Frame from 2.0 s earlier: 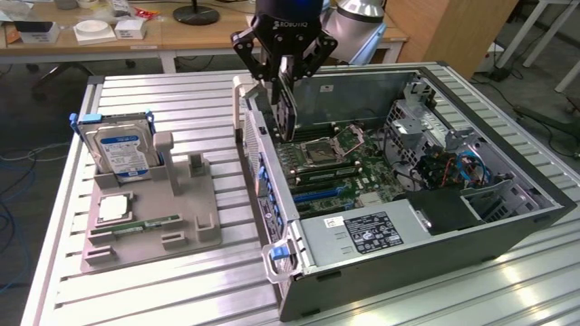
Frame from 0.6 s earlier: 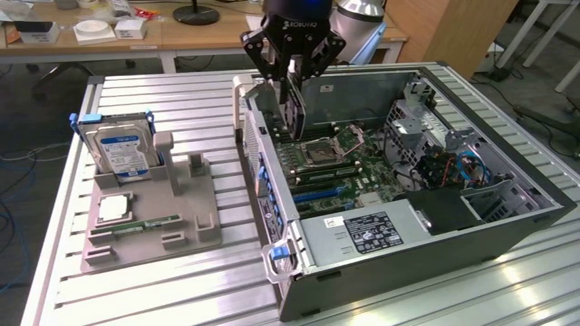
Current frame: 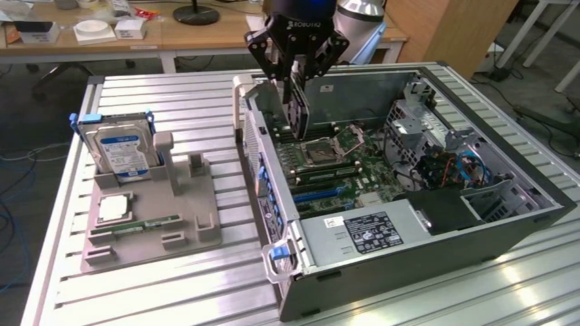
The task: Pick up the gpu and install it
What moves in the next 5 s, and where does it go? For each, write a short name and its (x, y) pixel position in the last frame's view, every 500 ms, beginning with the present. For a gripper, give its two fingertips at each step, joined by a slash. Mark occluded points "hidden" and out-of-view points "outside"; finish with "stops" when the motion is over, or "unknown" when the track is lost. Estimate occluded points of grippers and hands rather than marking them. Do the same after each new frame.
graphics card: (296, 102) (300, 102) (303, 102) (305, 102) (308, 102) (311, 101) (314, 101) (317, 101) (320, 101) (323, 100) (326, 99)
gripper: (296, 101)/(285, 102) (299, 101)/(288, 102) (302, 100)/(292, 101) (305, 100)/(294, 101) (307, 100)/(297, 101) (310, 100)/(300, 101) (313, 100)/(303, 100) (316, 99)/(306, 100) (319, 99)/(309, 100) (322, 99)/(312, 100) (325, 98)/(315, 99)

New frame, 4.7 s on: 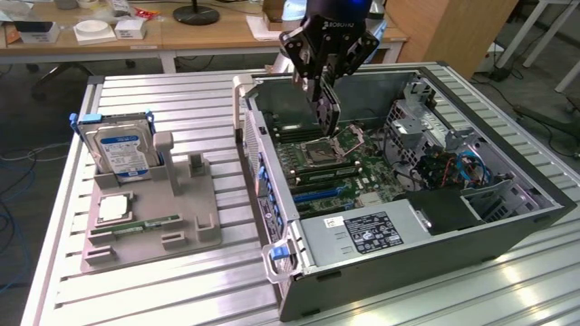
graphics card: (324, 100) (328, 99) (330, 99) (333, 99) (337, 98) (341, 97) (345, 97) (348, 97) (352, 97) (357, 96) (361, 96)
gripper: (323, 99)/(313, 100) (326, 98)/(316, 99) (328, 98)/(318, 99) (331, 98)/(321, 99) (334, 98)/(324, 99) (338, 97)/(328, 98) (342, 97)/(332, 98) (346, 97)/(336, 98) (349, 96)/(340, 97) (353, 96)/(344, 97) (358, 96)/(348, 97)

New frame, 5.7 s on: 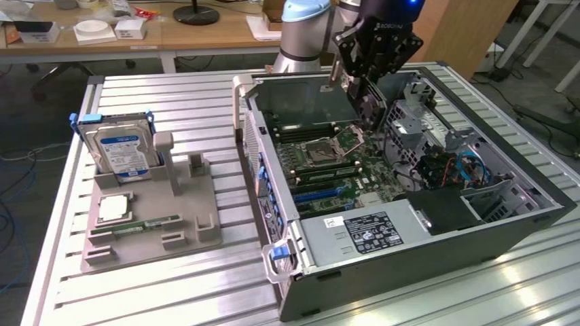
graphics card: (367, 95) (371, 95) (375, 94) (380, 94) (383, 93) (386, 92) stops
gripper: (364, 95)/(355, 96) (370, 95)/(360, 96) (375, 95)/(365, 95) (379, 94)/(370, 95) (384, 94)/(375, 95) (387, 94)/(378, 95) stops

